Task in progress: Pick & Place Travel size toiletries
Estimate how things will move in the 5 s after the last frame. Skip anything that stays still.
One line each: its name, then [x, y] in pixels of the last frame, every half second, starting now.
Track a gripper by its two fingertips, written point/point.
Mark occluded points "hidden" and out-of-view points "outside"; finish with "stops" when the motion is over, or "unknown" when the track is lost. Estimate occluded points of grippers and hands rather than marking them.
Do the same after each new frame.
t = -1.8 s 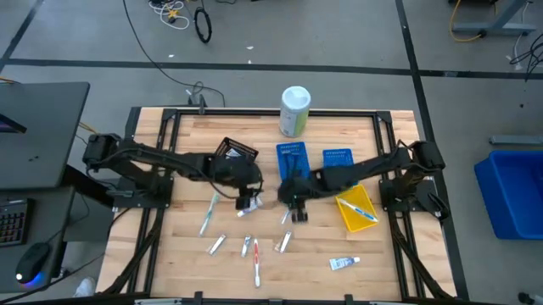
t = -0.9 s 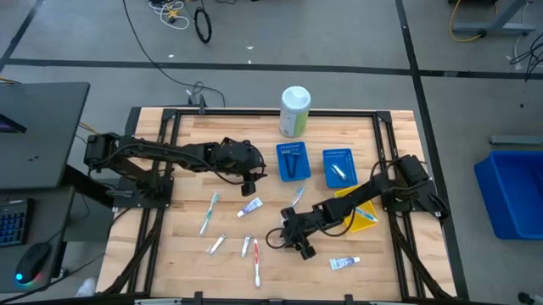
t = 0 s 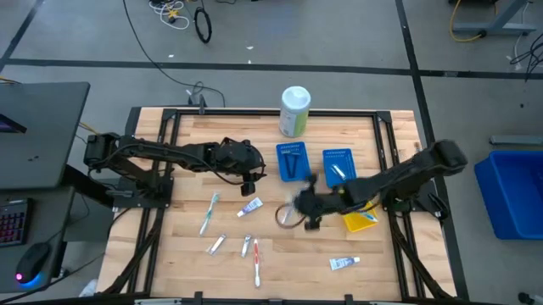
silver nail clipper: [291, 201] [327, 152] hidden hidden hidden [333, 172] stops
light blue and white toothbrush: [293, 205] [293, 205] [293, 205] [293, 205] [293, 205] [293, 205] [295, 206] [315, 209] [352, 212] [366, 213] [363, 206]
robot's right gripper: [293, 201]/[293, 198] [329, 153]/[331, 152] [334, 165]/[339, 161] [294, 176]/[295, 168] [289, 204]/[287, 196] [291, 216]/[286, 207] [291, 209]/[290, 207] [296, 208]/[296, 208] [355, 209]/[355, 209] [362, 206]/[362, 205] [352, 203]/[354, 200]

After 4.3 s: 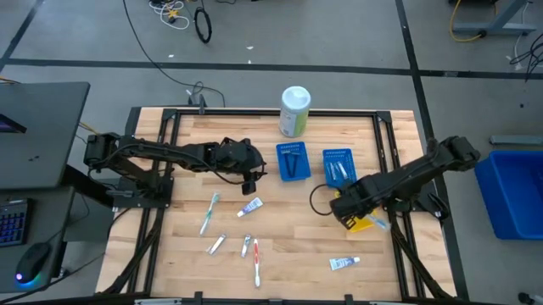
light blue and white toothbrush: [367, 215] [365, 209] [362, 204] stops
white and purple toothpaste tube: [249, 207] [249, 207] [249, 207] [249, 207] [249, 207] [249, 207] [249, 207] [250, 208] [253, 210] [247, 184] [237, 160]
robot's left gripper: [266, 164]/[267, 173] [266, 164]/[267, 173] [266, 164]/[268, 173] [266, 164]/[267, 173] [262, 175]/[263, 184] [256, 193]/[258, 202] [250, 205]/[252, 215] [244, 204]/[248, 215] [247, 208]/[249, 216] [247, 191]/[249, 196] [229, 152]/[232, 157]
robot's right gripper: [361, 210]/[361, 210] [354, 203]/[355, 202] [350, 206]/[352, 202] [334, 198]/[337, 194] [289, 173]/[290, 169] [286, 176]/[287, 172] [285, 173]/[286, 166] [282, 170]/[283, 163] stops

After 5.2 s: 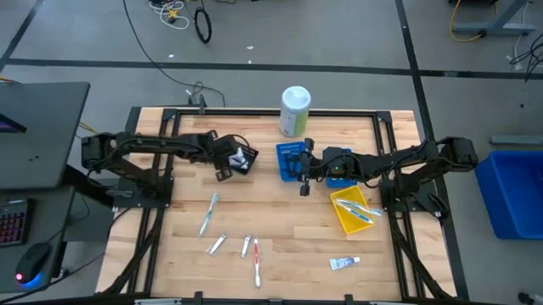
silver nail clipper: [216, 245] [216, 245] [216, 245] [216, 245] [216, 245] [216, 245] [216, 245] [216, 245] hidden hidden [265, 170]
robot's left gripper: [225, 154]/[227, 160] [229, 154]/[232, 162] [246, 172]/[249, 180] [244, 192]/[246, 199] [245, 202]/[247, 209] [240, 223]/[243, 229] [222, 233]/[225, 239] [220, 236]/[224, 243] [223, 238]/[225, 243] [250, 195]/[253, 199] [268, 169]/[270, 173]

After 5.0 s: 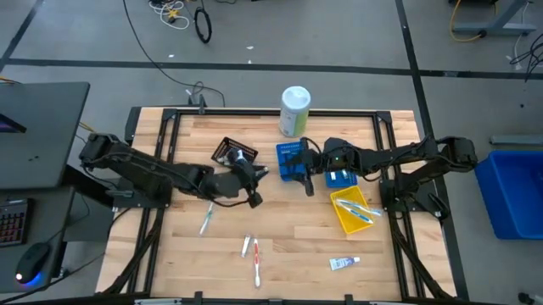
silver nail clipper: [264, 170] [279, 164] [285, 162] [287, 161] [290, 161] hidden hidden [334, 166] stops
teal and white toothbrush: [209, 214] [209, 214] [209, 214] [209, 214] [209, 214] [209, 214] [209, 214] [209, 214] [209, 214] [209, 214] [220, 207]
robot's left gripper: [266, 168]/[268, 173] [283, 162]/[284, 166] [287, 159]/[289, 164] [288, 160]/[289, 165] [285, 160]/[288, 167] [271, 169]/[273, 176] [262, 174]/[265, 181] [260, 177]/[264, 184] [216, 198]/[220, 204] [208, 205]/[215, 213] [221, 206]/[222, 208]
robot's right gripper: [281, 176]/[280, 166] [279, 180]/[276, 165] [276, 176]/[275, 168] [276, 172]/[275, 170] [283, 167]/[283, 165] [325, 156]/[326, 155] [333, 162]/[335, 160] [327, 155]/[332, 151] [317, 148]/[322, 144] [316, 149]/[321, 145] [302, 148]/[305, 143]

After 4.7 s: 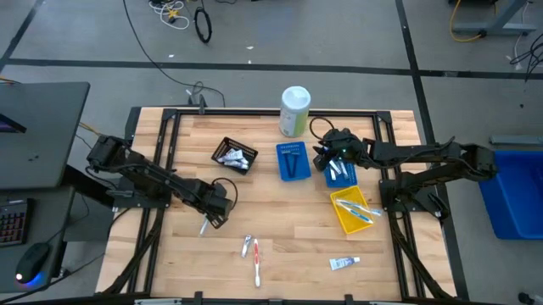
teal and white toothbrush: [209, 214] [230, 200] [250, 186] [264, 175] [270, 169] [272, 168] [273, 167] [286, 168] [329, 188] [353, 204] [358, 208]
robot's left gripper: [210, 206]/[215, 213] [232, 203]/[233, 205] [264, 184]/[265, 185] [272, 174]/[272, 175] [275, 168]/[276, 169] [277, 167]/[278, 168] [278, 166]/[278, 168] [273, 163]/[274, 167] [271, 157]/[274, 167] stops
robot's right gripper: [314, 147]/[318, 143] [297, 156]/[299, 150] [289, 171]/[290, 161] [285, 176]/[284, 162] [283, 173]/[282, 162] [283, 169]/[282, 163] [283, 168]/[282, 164] [284, 168]/[285, 163] [305, 181]/[306, 176] [346, 201]/[347, 197] [352, 194]/[354, 190]

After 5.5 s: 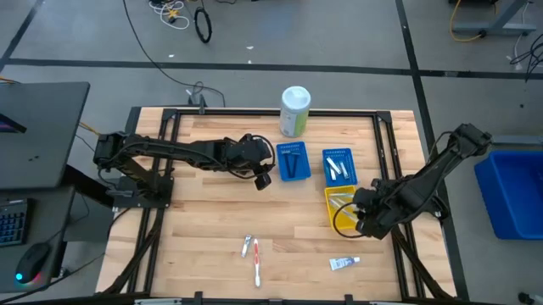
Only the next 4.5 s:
white and blue toothpaste tube: [344, 263] [344, 263] [344, 263] [344, 263] [342, 262] [320, 246] [298, 207] [286, 182] [281, 179] [279, 179]
robot's left gripper: [271, 156]/[275, 165] [273, 162]/[276, 170] [273, 168]/[276, 177] [273, 166]/[276, 175] [273, 166]/[276, 175] [274, 168]/[277, 176] [275, 178]/[278, 185] [274, 172]/[278, 178] [274, 172]/[278, 178] [272, 172]/[273, 172]
robot's right gripper: [353, 211]/[357, 203] [341, 204]/[345, 192] [322, 255]/[317, 243] [349, 265]/[346, 254] [348, 263]/[347, 256] [323, 262]/[322, 256] [297, 202]/[299, 197] [287, 183]/[289, 177] [280, 180]/[282, 175] [279, 180]/[282, 174]

